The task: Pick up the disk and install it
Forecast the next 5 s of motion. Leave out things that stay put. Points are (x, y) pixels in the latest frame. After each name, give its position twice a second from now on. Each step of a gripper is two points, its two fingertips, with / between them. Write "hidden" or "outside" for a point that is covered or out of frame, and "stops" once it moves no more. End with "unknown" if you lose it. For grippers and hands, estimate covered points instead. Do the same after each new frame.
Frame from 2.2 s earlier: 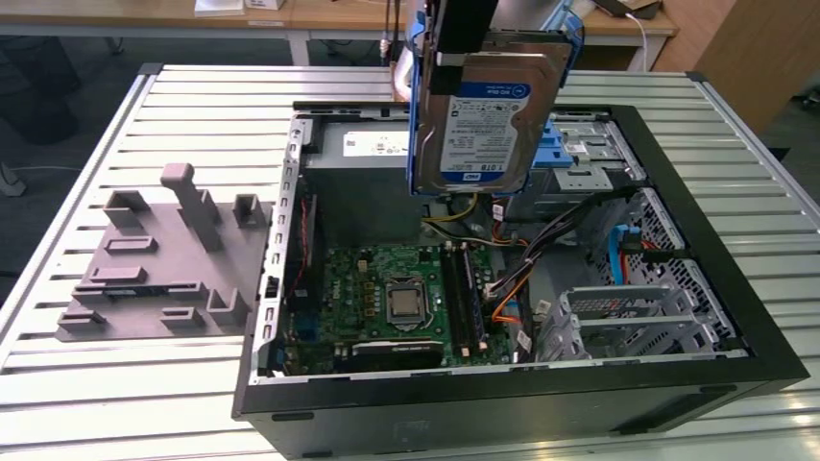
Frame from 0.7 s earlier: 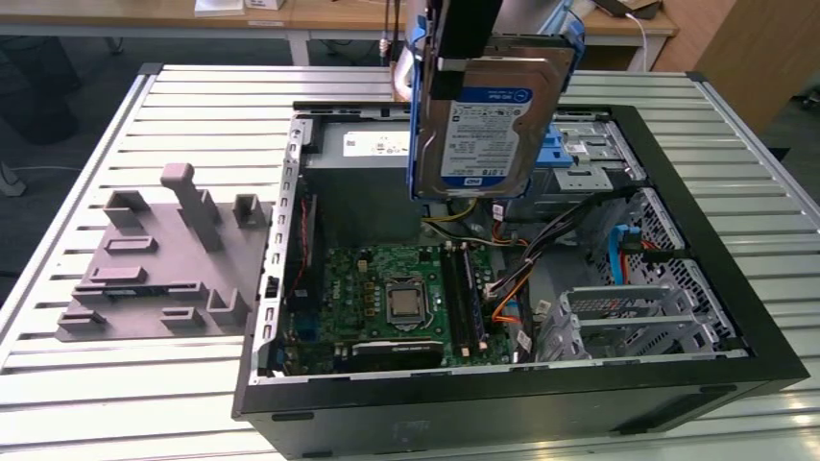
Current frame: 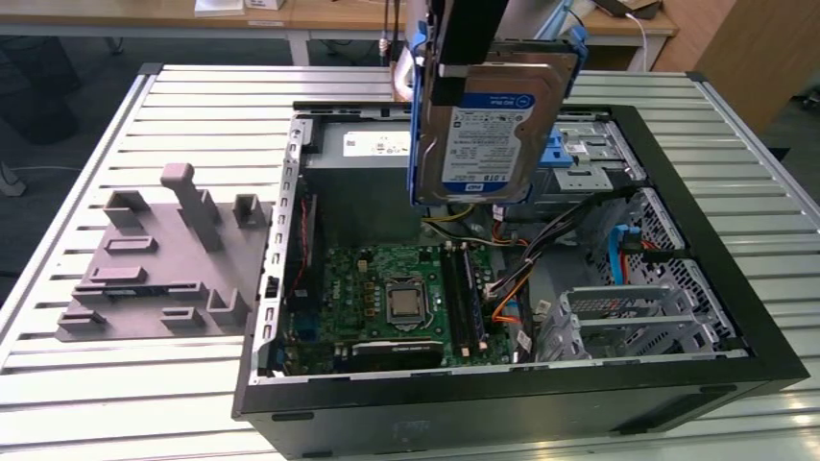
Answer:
hard disk in blue caddy: (488, 125) (490, 129) (491, 132) (491, 134) (492, 137) (493, 139) (494, 142) (494, 145) (495, 149) (496, 152) (497, 155)
gripper: (443, 82)/(447, 103) (444, 85)/(448, 106) (444, 88)/(449, 110) (445, 91)/(449, 112) (445, 93)/(450, 115) (446, 95)/(450, 117) (446, 97)/(451, 120) (447, 100)/(451, 123) (448, 103)/(452, 126) (448, 106)/(453, 129) (449, 110)/(453, 133)

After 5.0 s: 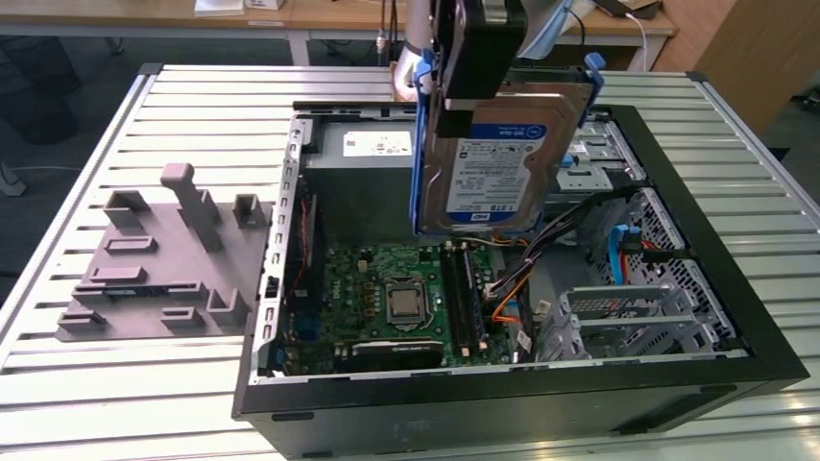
hard disk in blue caddy: (497, 155) (499, 159) (500, 163) (501, 166) (502, 169) (502, 170) (511, 169) (527, 168) (535, 178) (546, 188) (559, 197)
gripper: (449, 110)/(453, 133) (449, 113)/(454, 137) (450, 117)/(455, 141) (451, 120)/(456, 145) (451, 123)/(456, 148) (451, 123)/(456, 148) (455, 123)/(460, 149) (483, 123)/(490, 148) (490, 130)/(497, 155) (493, 144)/(501, 172) (501, 156)/(509, 184)

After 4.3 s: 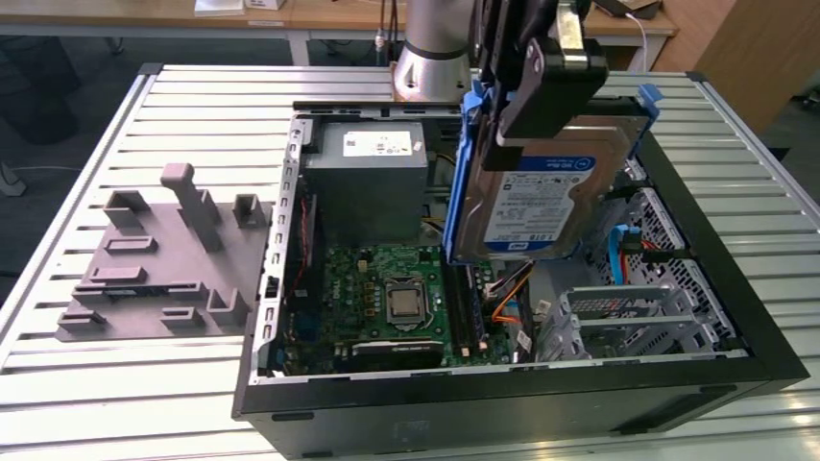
hard disk in blue caddy: (541, 184) (554, 194) (566, 203) (579, 212) (591, 220) (607, 226) (627, 229) (643, 230) (658, 231) (673, 233) (679, 234)
gripper: (492, 139)/(499, 165) (496, 153)/(504, 181) (514, 159)/(524, 188) (535, 167)/(546, 196) (543, 180)/(554, 210) (561, 185)/(574, 215) (586, 188)/(599, 217) (608, 189)/(623, 218) (624, 190)/(640, 219) (639, 192)/(656, 221) (645, 195)/(662, 223)

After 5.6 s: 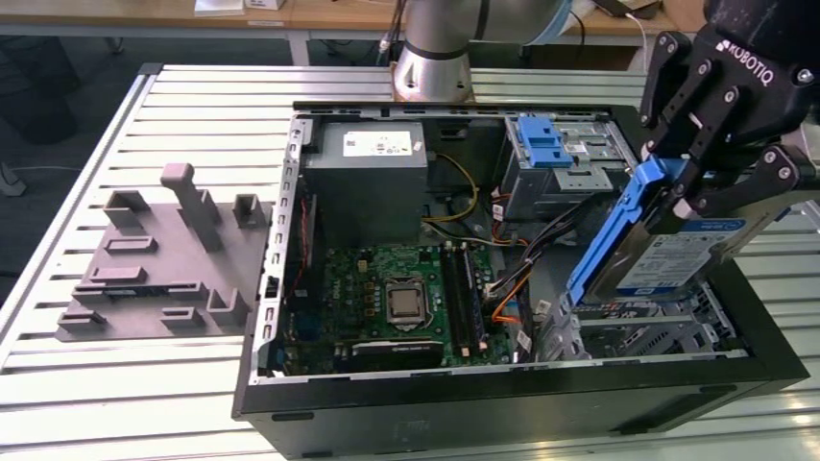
hard disk in blue caddy: (680, 237) (679, 241) (678, 245) (676, 250) (673, 254) (671, 259) (656, 275) (639, 295) (621, 314) (607, 329) (607, 329)
gripper: (643, 197)/(660, 226) (644, 204)/(660, 233) (644, 206)/(660, 235) (644, 210)/(659, 238) (642, 213)/(658, 242) (639, 217)/(654, 246) (639, 218)/(654, 246) (638, 217)/(654, 248) (632, 221)/(651, 258) (629, 234)/(642, 261) (628, 250)/(632, 259)

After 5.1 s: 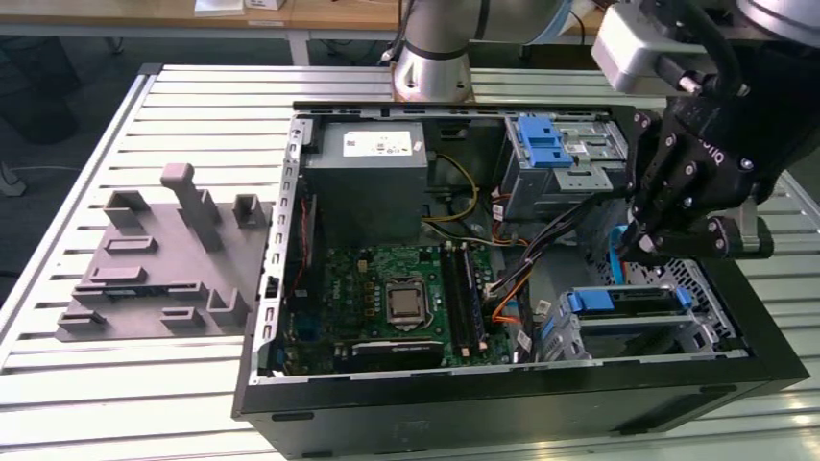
gripper: (629, 254)/(630, 257) (624, 262)/(624, 263) (619, 268)/(620, 269) (616, 273)/(616, 274) (612, 278)/(612, 278) (610, 281)/(610, 281) (610, 281)/(610, 282) (610, 281)/(610, 282) (610, 281)/(611, 282) (623, 281)/(623, 281) (640, 280)/(640, 281)

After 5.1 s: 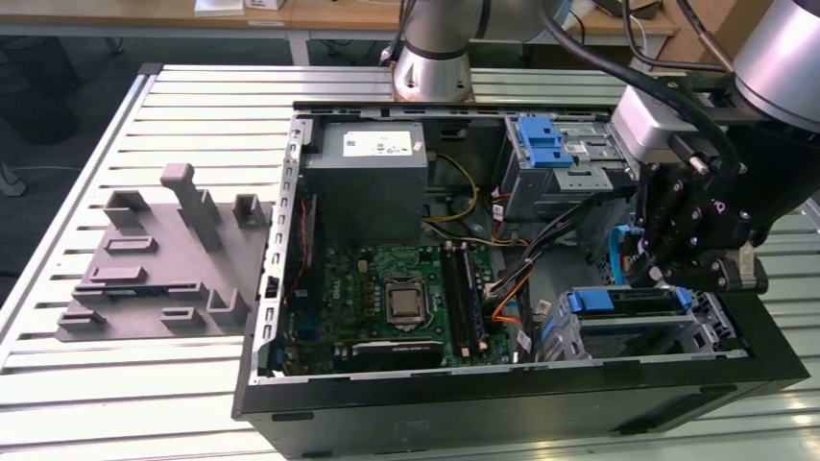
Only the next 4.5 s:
gripper: (642, 280)/(642, 281) (644, 279)/(644, 279) (651, 275)/(651, 276) (660, 270)/(660, 270) (658, 261)/(659, 261) (657, 254)/(657, 254) (657, 253)/(657, 254) (657, 253)/(658, 255) stops

